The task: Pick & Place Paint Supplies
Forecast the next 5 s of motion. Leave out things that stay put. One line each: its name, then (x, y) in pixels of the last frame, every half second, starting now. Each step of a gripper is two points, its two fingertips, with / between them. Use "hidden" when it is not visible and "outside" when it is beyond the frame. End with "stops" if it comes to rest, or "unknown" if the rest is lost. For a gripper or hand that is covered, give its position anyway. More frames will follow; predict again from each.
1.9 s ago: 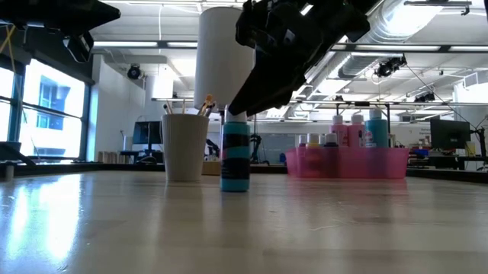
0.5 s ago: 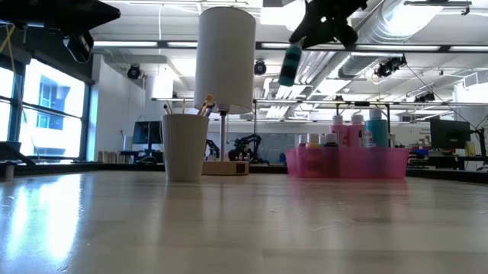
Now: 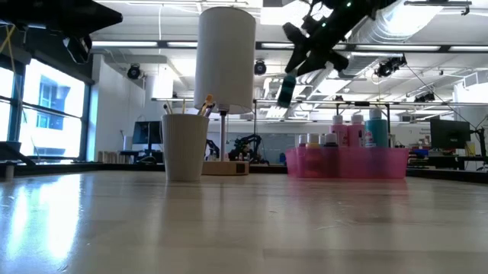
small teal paint bottle with black bands: (287, 89) (292, 107) (296, 116) (296, 129) (296, 141) (295, 147) (296, 153) (297, 156) stops
robot's left gripper: (121, 17)/(121, 17) (123, 22)/(123, 22) (125, 28)/(125, 28) (125, 31)/(125, 31) stops
robot's right gripper: (289, 68)/(296, 72) (286, 90)/(292, 92) (295, 102)/(302, 103) (292, 111)/(299, 112) (291, 128)/(297, 128) (290, 131)/(296, 131) (291, 136)/(298, 136) (292, 137)/(300, 137) (287, 122)/(297, 122) (284, 74)/(293, 78) (285, 36)/(286, 38)

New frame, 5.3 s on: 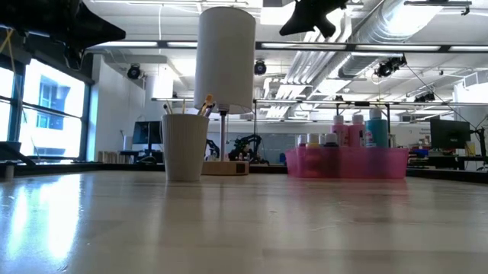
robot's left gripper: (125, 33)/(125, 33) (125, 33)/(125, 33) (125, 9)/(125, 9) outside outside outside outside stops
robot's right gripper: (283, 33)/(283, 33) (282, 32)/(283, 33) (277, 24)/(277, 24) (269, 2)/(269, 2) outside outside outside outside outside (403, 14)/(403, 15) (401, 21)/(401, 21)

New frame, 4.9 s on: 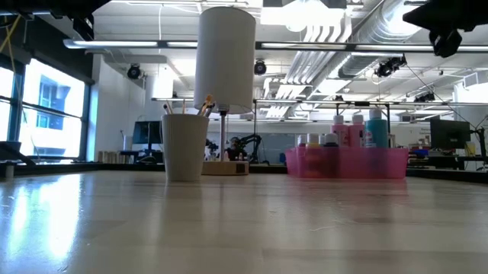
robot's left gripper: outside outside outside outside outside (85, 22)/(85, 22) (95, 47)/(95, 47) (95, 47)/(95, 47) (95, 47)/(95, 47) (95, 47)/(95, 47) (91, 45)/(91, 45)
robot's right gripper: (405, 16)/(405, 16) (390, 39)/(390, 40) (400, 53)/(400, 53) (390, 65)/(390, 65) stops

